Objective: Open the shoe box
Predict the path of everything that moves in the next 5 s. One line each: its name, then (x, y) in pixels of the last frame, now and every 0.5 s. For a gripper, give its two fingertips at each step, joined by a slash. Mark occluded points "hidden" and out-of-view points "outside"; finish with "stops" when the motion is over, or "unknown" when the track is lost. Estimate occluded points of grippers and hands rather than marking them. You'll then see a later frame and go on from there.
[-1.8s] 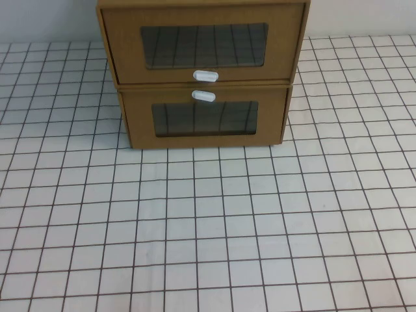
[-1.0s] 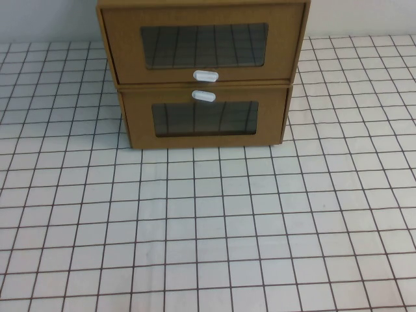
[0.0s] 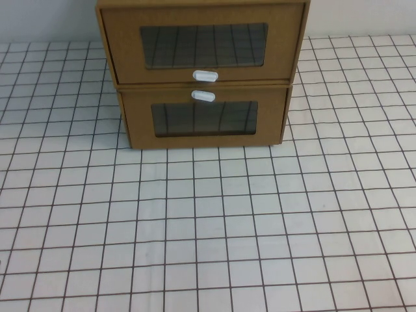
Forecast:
right gripper: outside outside outside outside outside outside outside outside (290, 94)/(291, 101) (232, 107)/(227, 126) (214, 92)/(205, 118)

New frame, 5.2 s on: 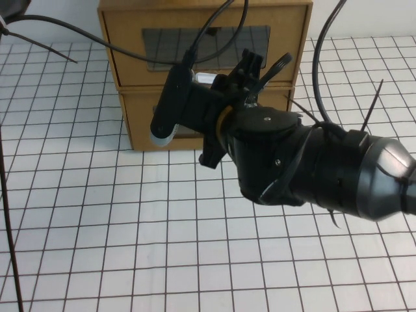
brown cardboard shoe box drawer: (205, 44) (206, 50) (207, 52) (207, 52) (207, 52) (207, 52) (207, 52) (207, 52) (206, 55) (208, 68) (210, 83)
right gripper: (216, 81)/(207, 106) (211, 81)/(205, 100) (209, 79)/(205, 94) (208, 78)/(205, 92) (208, 78)/(205, 91) (208, 77)/(205, 89) (207, 78)/(205, 87) (206, 81)/(205, 89) (205, 90)/(204, 98) (207, 117)/(206, 125) (207, 151)/(206, 158)

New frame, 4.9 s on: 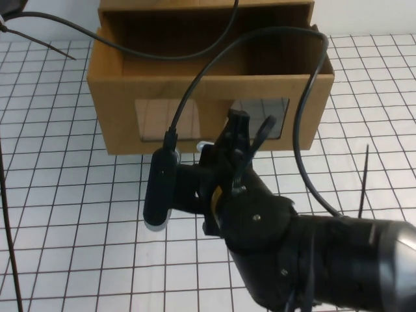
brown cardboard shoe box drawer: (210, 80) (209, 93) (214, 97) (211, 107) stops
left gripper: outside outside outside outside outside outside outside (4, 292)/(14, 298) (17, 262)/(27, 266) (25, 259)/(34, 263) (25, 259)/(34, 263)
right gripper: (208, 145)/(207, 153) (205, 174)/(203, 181) (213, 179)/(211, 187) (246, 165)/(235, 194) outside outside outside outside outside outside outside

